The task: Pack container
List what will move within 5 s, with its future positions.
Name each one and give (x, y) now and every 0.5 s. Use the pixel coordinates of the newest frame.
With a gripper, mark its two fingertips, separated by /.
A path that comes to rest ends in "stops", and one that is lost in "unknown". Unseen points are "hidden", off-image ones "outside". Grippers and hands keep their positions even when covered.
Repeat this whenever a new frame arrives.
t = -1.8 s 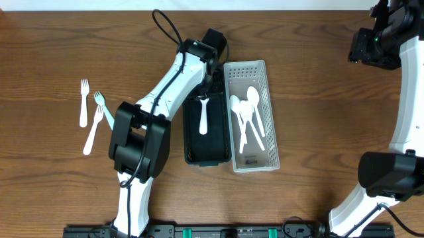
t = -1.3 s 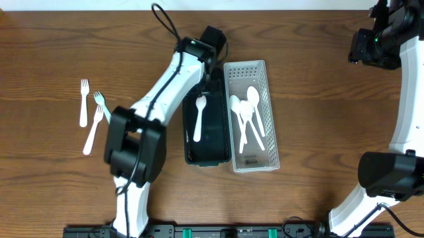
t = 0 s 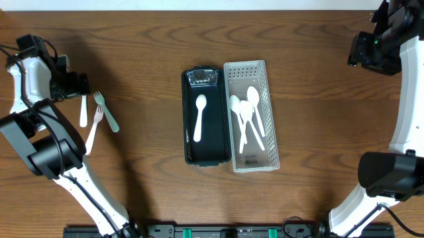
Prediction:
white plastic fork: (84, 103) (82, 103) (79, 104) (87, 97) (125, 67) (159, 87) (193, 106) (212, 118) stops
robot's left gripper: (59, 97)/(89, 92) (69, 101)/(91, 97) (79, 100)/(81, 100) (77, 91)/(79, 91) (148, 58)/(150, 59) (207, 86)/(209, 86) (207, 106)/(209, 106) (193, 100)/(210, 102) (57, 83)/(99, 76) (53, 117)/(87, 110) (70, 125)/(99, 124)

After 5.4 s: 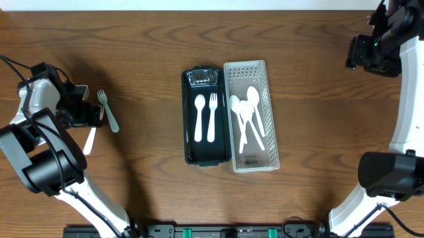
white plastic fork: (93, 130) (91, 130) (88, 130) (88, 122) (139, 108) (190, 95) (203, 105) (205, 118) stops
robot's left gripper: (71, 124)/(99, 124) (78, 125)/(97, 125) (87, 125)/(89, 125) (89, 113)/(91, 113) (147, 67)/(149, 67) (201, 78)/(202, 78) (202, 106)/(205, 106) (191, 108)/(201, 108) (70, 62)/(106, 49) (62, 88)/(89, 73) (89, 104)/(114, 92)

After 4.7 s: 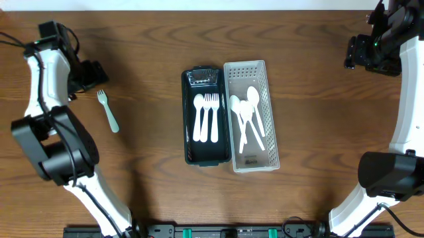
mint green plastic fork: (108, 111) (108, 111) (108, 111) (108, 111) (110, 115) (137, 118) (171, 119) (205, 121) (200, 130) (197, 134) (197, 134)
robot's left gripper: (78, 95)/(105, 82) (93, 108)/(117, 96) (97, 104)/(112, 97) (100, 98)/(107, 94) (102, 102)/(108, 99) (116, 78)/(123, 77) (194, 76)/(202, 76) (204, 101)/(212, 101) (195, 100)/(212, 102) (142, 14)/(182, 18) (99, 3)/(140, 6)
robot's right gripper: (345, 63)/(373, 68) (345, 63)/(373, 68) (345, 63)/(373, 69) (345, 64)/(373, 69) (345, 64)/(373, 69) (346, 61)/(373, 66) (346, 61)/(373, 66) (345, 63)/(373, 69) (345, 54)/(373, 59) outside outside

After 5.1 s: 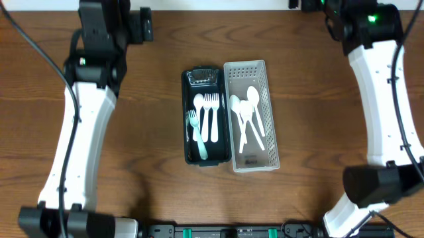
robot's left gripper: (104, 10)/(144, 13) (115, 85)/(152, 88) (115, 116)/(152, 119) (119, 126)/(154, 130) (121, 133)/(155, 137) (121, 133)/(155, 137) (121, 133)/(155, 137) (121, 133)/(155, 137) (121, 133)/(155, 137) (115, 142)/(151, 146) (115, 130)/(152, 132)
robot's right gripper: outside (311, 54)/(349, 54) (314, 95)/(354, 97) (307, 127)/(344, 127) (309, 158)/(345, 157) (314, 159)/(351, 160) (312, 129)/(351, 129) (306, 132)/(344, 131) stops

